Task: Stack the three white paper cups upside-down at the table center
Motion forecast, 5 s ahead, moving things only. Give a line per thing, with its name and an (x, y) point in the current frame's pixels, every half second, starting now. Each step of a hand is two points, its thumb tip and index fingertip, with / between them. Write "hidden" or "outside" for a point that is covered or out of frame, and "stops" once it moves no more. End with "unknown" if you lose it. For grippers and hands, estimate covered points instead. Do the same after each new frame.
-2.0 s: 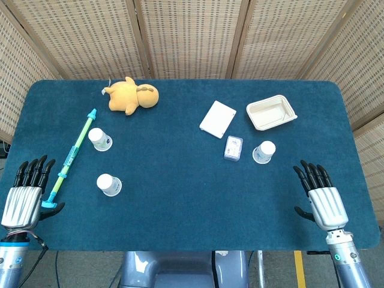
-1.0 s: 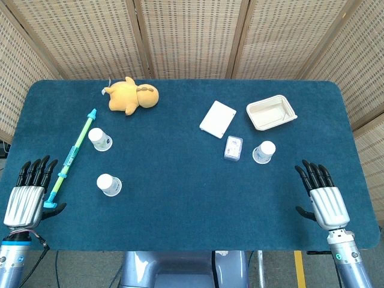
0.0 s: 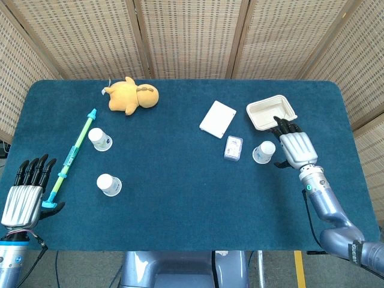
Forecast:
white paper cup: (264, 152) (264, 152) (264, 152) (265, 154) (254, 157) (219, 170) (201, 172) (195, 175) (191, 177) stops
left robot hand: (64, 203)/(56, 159) (62, 202)/(54, 158) (64, 200)/(56, 157) (65, 201)/(58, 158) (67, 202)/(59, 158) (65, 204)/(56, 160) (64, 205)/(55, 161) (66, 206)/(58, 162) (66, 206)/(58, 162) (67, 206)/(60, 162) (74, 205)/(72, 163)
right robot hand: (275, 163)/(271, 129) (276, 161)/(270, 130) (274, 162)/(269, 134) (270, 160)/(268, 137) (260, 165)/(256, 141) (227, 179)/(219, 154) (208, 181)/(199, 156) (203, 184)/(192, 159) (207, 185)/(191, 156) (235, 185)/(222, 149) (271, 192)/(267, 151)

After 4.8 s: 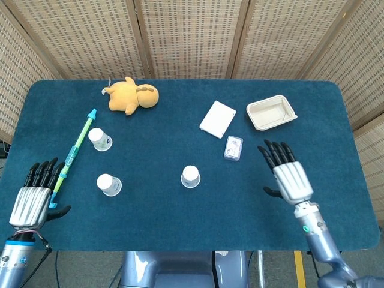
white paper cup: (109, 185) (109, 185) (109, 185) (109, 185) (109, 185) (111, 184) (128, 173) (161, 163) (185, 167) (189, 173) (190, 176)
left robot hand: (70, 206)/(64, 163) (80, 202)/(83, 164) (88, 198)/(96, 163) (95, 197)/(106, 164) (102, 196)/(112, 170) (103, 192)/(111, 171) (119, 182)/(128, 160) (152, 172)/(162, 149) (175, 175)/(187, 152) (180, 180)/(194, 153) (176, 179)/(193, 145)
right robot hand: (264, 188)/(259, 147) (281, 197)/(280, 156) (293, 203)/(294, 161) (296, 201)/(300, 160) (298, 200)/(303, 158) (298, 200)/(303, 158) (299, 199)/(305, 157) (302, 197)/(310, 155) (305, 194)/(316, 152) (307, 194)/(318, 151) (308, 194)/(319, 151)

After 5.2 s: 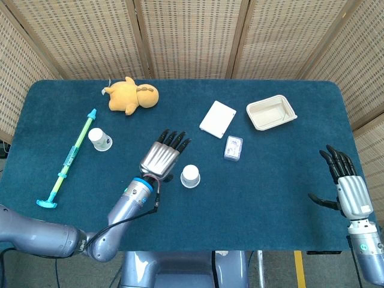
white paper cup: (100, 140) (100, 140) (100, 140) (100, 140) (100, 140) (100, 142) (111, 138) (157, 158) (175, 169) (186, 171) (190, 174)
left robot hand: (173, 176)/(190, 140) (104, 152)/(109, 118) (79, 148)/(81, 114) (89, 147)/(91, 116) (97, 146)/(97, 122) (95, 148)/(95, 126) (104, 146)/(106, 122) (147, 164)/(157, 141) (167, 176)/(180, 151) (177, 178)/(191, 153) (180, 180)/(197, 149)
right robot hand: (308, 194)/(320, 151) (305, 196)/(315, 153) (307, 194)/(316, 152) (307, 193)/(317, 151) (308, 193)/(317, 151) (307, 194)/(316, 151) (304, 194)/(312, 152) (304, 196)/(311, 154) (308, 195)/(319, 152) (309, 195)/(321, 151) (310, 194)/(322, 151)

